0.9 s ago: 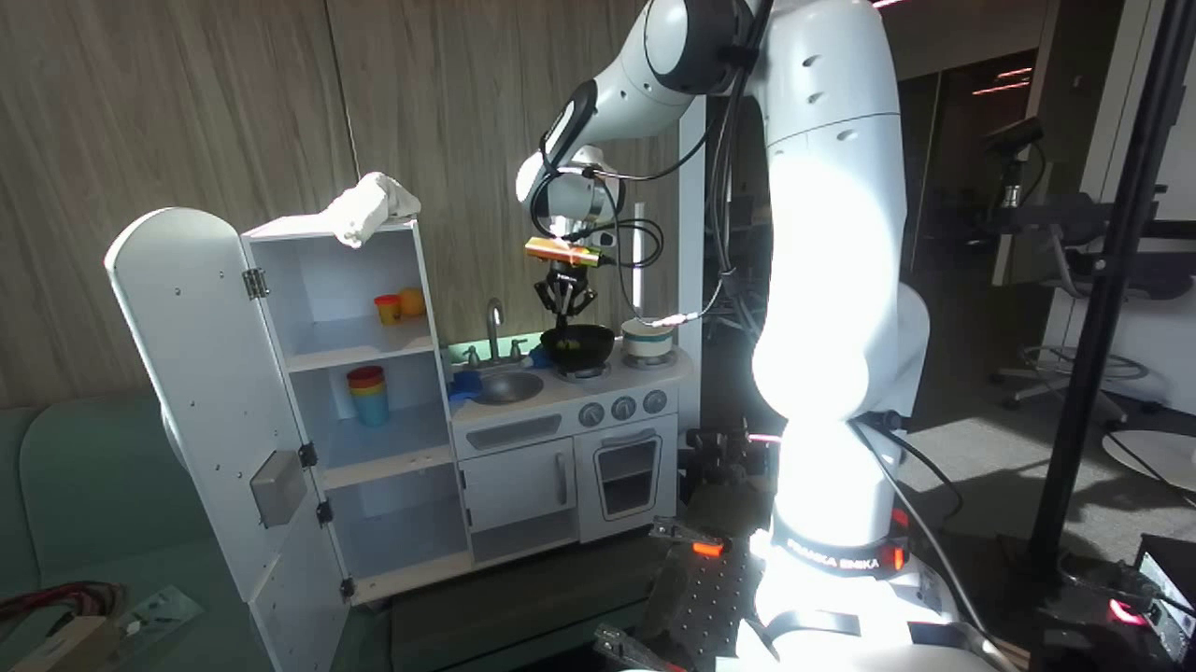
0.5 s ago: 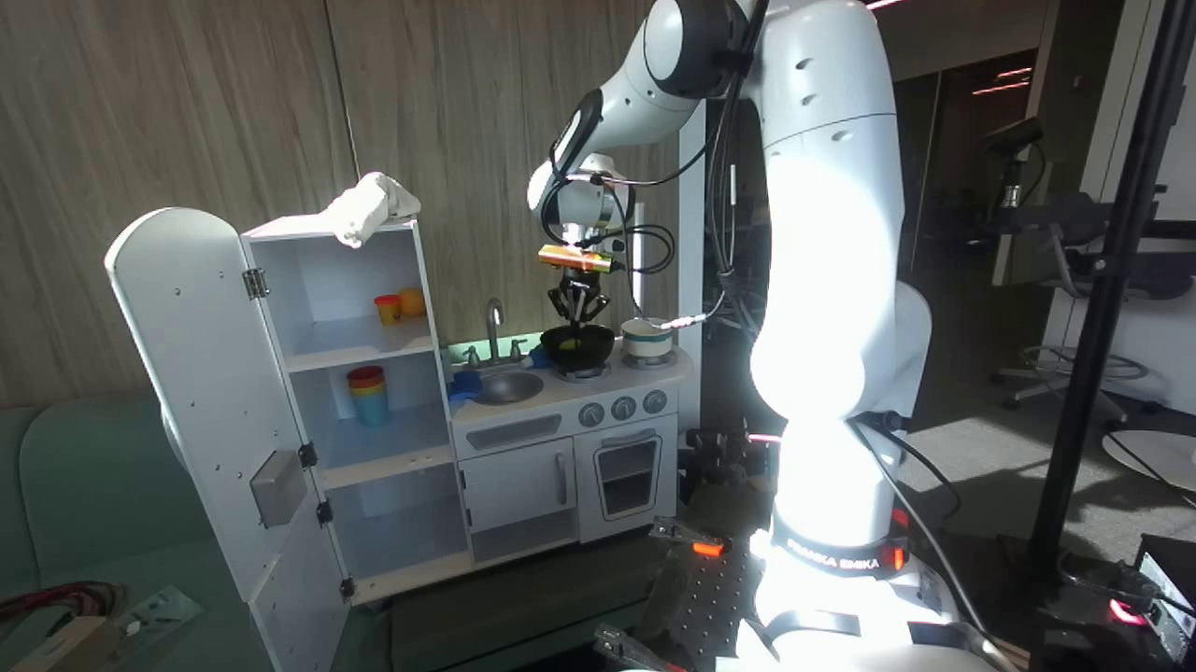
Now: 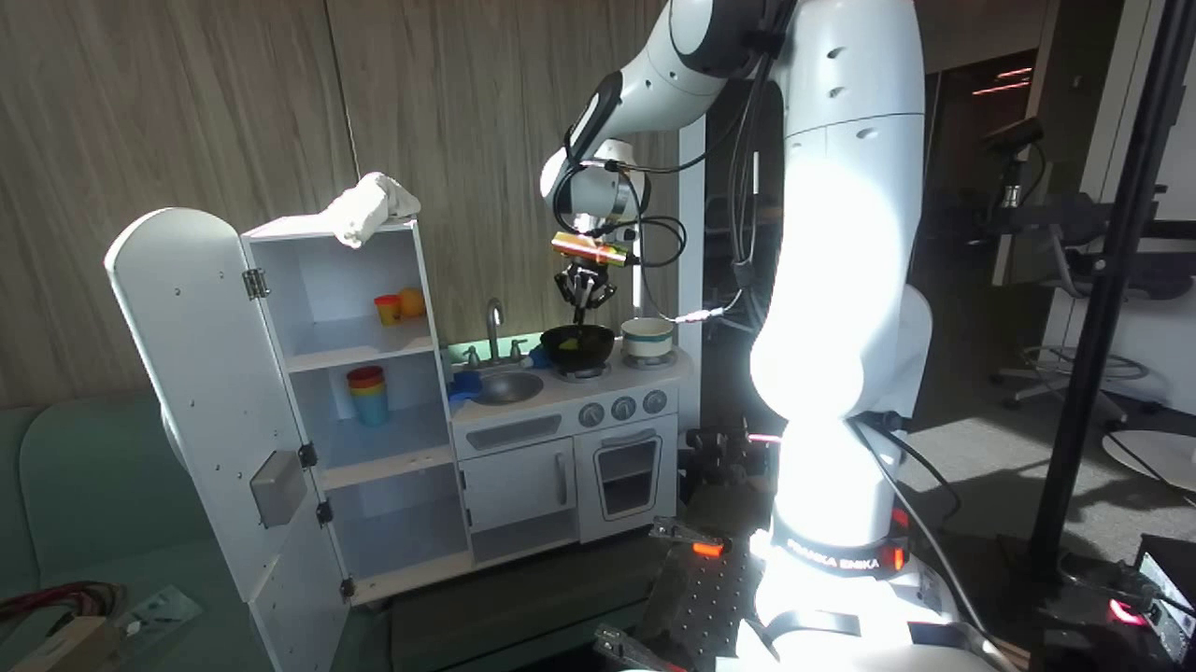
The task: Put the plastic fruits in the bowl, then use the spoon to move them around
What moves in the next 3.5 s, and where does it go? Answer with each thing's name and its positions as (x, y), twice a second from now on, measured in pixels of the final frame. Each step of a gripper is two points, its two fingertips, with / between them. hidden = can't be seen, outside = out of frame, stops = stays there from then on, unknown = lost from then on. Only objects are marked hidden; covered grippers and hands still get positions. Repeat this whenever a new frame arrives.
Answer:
spoon: (579, 323) (553, 318) (519, 332) (512, 357) (516, 376) (514, 384) (508, 389) (505, 392)
gripper: (581, 324)/(578, 323) (559, 314)/(556, 313) (519, 328)/(516, 327) (517, 351)/(514, 350) (522, 373)/(519, 373) (524, 384)/(520, 383) (539, 389)/(512, 386) (546, 362)/(505, 355)

